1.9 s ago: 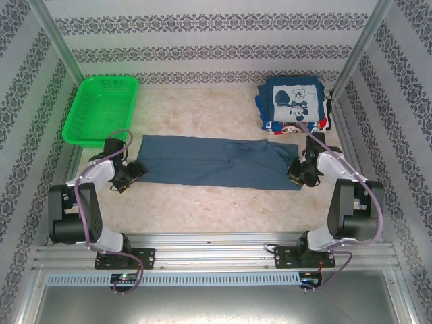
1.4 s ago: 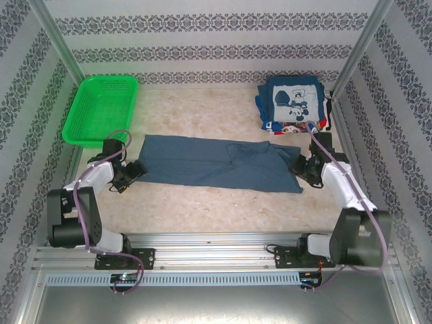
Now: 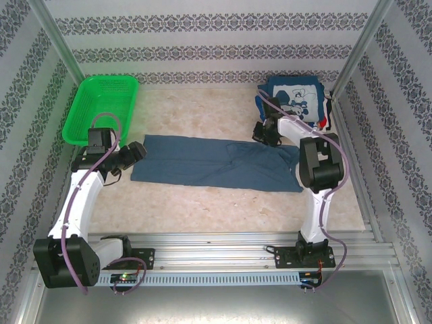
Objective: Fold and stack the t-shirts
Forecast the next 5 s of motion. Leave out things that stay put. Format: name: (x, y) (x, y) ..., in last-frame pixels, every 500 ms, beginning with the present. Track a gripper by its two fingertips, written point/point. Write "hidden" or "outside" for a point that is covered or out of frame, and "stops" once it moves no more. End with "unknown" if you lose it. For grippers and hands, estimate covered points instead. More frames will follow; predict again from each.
slate blue t-shirt: (219, 164) (219, 164) (219, 164) (219, 164) (216, 163) (200, 160) (185, 157) (176, 155) (176, 155) (180, 156) (188, 157)
robot's left gripper: (126, 163)/(142, 152) (126, 164)/(142, 153) (125, 164)/(141, 154) (125, 167)/(141, 157) (143, 169)/(160, 163) (149, 169)/(163, 167) (132, 189)/(145, 182) (140, 180)/(154, 170) (142, 168)/(153, 163) (144, 178)/(154, 173) (168, 188)/(178, 183)
robot's right gripper: (257, 139)/(259, 140) (249, 149)/(250, 150) (248, 145)/(250, 146) (252, 140)/(255, 140) (252, 164)/(262, 167) (246, 165)/(256, 168) (220, 143)/(231, 144) (215, 124)/(230, 126) (226, 133)/(240, 138) (225, 121)/(237, 128) (226, 109)/(236, 118)

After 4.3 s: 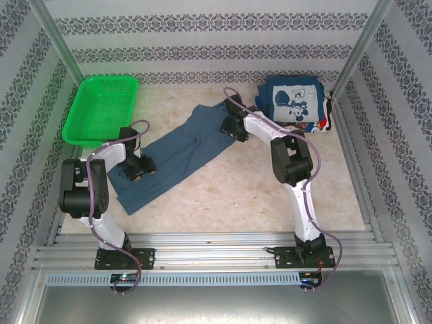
slate blue t-shirt: (176, 155) (185, 157) (194, 158) (203, 159) (203, 159) (203, 159) (203, 159) (203, 159) (203, 158) (208, 150) (212, 140)
robot's left gripper: (142, 177)/(153, 172) (155, 183)/(165, 178) (187, 192)/(197, 186) (186, 177)/(197, 167) (161, 202)/(172, 191) (157, 208)/(170, 199) (151, 208)/(165, 199) (164, 211)/(171, 207) (170, 207)/(170, 207) (179, 194)/(179, 194) (187, 161)/(187, 161)
robot's right gripper: (226, 131)/(238, 137) (226, 113)/(237, 121) (226, 106)/(237, 115) (227, 123)/(242, 130) (221, 189)/(236, 196) (206, 207)/(220, 213) (202, 214)/(215, 219) (203, 213)/(208, 215) (209, 213)/(210, 213) (225, 212)/(226, 212) (229, 178)/(229, 179)

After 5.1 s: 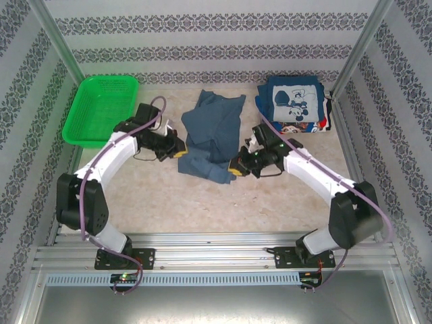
robot's left gripper: (186, 152)/(186, 152) (187, 129)/(187, 128) (189, 126)/(189, 125) (190, 124)/(197, 118) (178, 120)/(191, 111) (191, 148)/(193, 147) (194, 142)/(197, 141) (198, 126)/(204, 123) (190, 122)/(201, 116) (179, 166)/(190, 158) (182, 165)/(190, 159)
robot's right gripper: (229, 170)/(230, 171) (230, 147)/(230, 147) (230, 145)/(231, 146) (230, 131)/(236, 137) (231, 120)/(238, 126) (219, 157)/(221, 158) (228, 135)/(230, 137) (231, 121)/(234, 124) (230, 149)/(239, 155) (229, 167)/(240, 175) (228, 166)/(237, 173)

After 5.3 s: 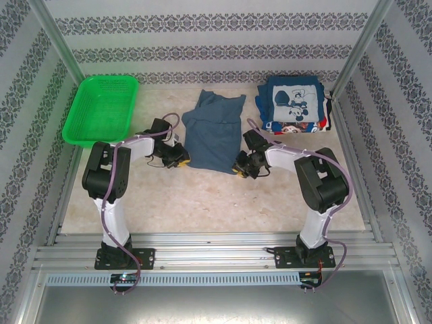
slate blue t-shirt: (213, 133) (205, 135) (211, 152) (211, 150) (211, 144) (213, 140) (215, 135) (215, 135) (215, 135) (214, 135) (210, 137)
robot's left gripper: (187, 162)/(189, 161) (184, 165)/(184, 165) (177, 188)/(177, 188) (183, 139)/(183, 138) (189, 124)/(189, 124) (194, 118)/(194, 118) (198, 115)/(200, 113) (190, 89)/(197, 73) (203, 102)/(207, 99) (206, 120)/(211, 117) (200, 128)/(205, 126)
robot's right gripper: (234, 170)/(236, 172) (232, 165)/(233, 166) (236, 190)/(236, 191) (239, 153)/(239, 153) (243, 141)/(243, 141) (244, 137)/(245, 137) (247, 129)/(249, 131) (252, 96)/(260, 104) (229, 136)/(240, 145) (231, 143)/(244, 152) (223, 137)/(237, 144)

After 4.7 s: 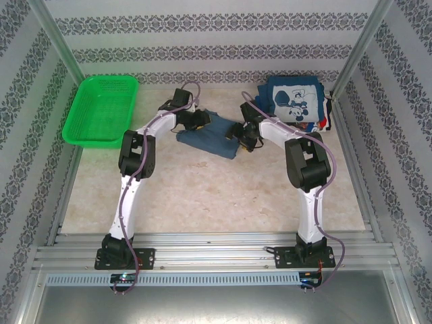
slate blue t-shirt: (213, 135) (208, 138) (206, 142) (207, 142) (232, 126) (254, 104) (267, 84) (289, 85) (296, 92) stops
robot's left gripper: (203, 125)/(208, 123) (198, 131)/(203, 128) (194, 140)/(200, 136) (177, 125)/(189, 117) (167, 157)/(179, 147) (164, 161)/(175, 152) (162, 161)/(174, 152) (161, 162)/(173, 154) (156, 166)/(170, 157) (154, 161)/(169, 152) (134, 143)/(154, 137)
robot's right gripper: (229, 138)/(242, 147) (223, 143)/(238, 149) (224, 146)/(236, 149) (226, 142)/(227, 143) (249, 112)/(250, 112) (260, 94)/(261, 94) (271, 70)/(272, 71) (313, 79)/(314, 80) (314, 87)/(329, 94) (332, 84)/(354, 96) (302, 145)/(324, 157)

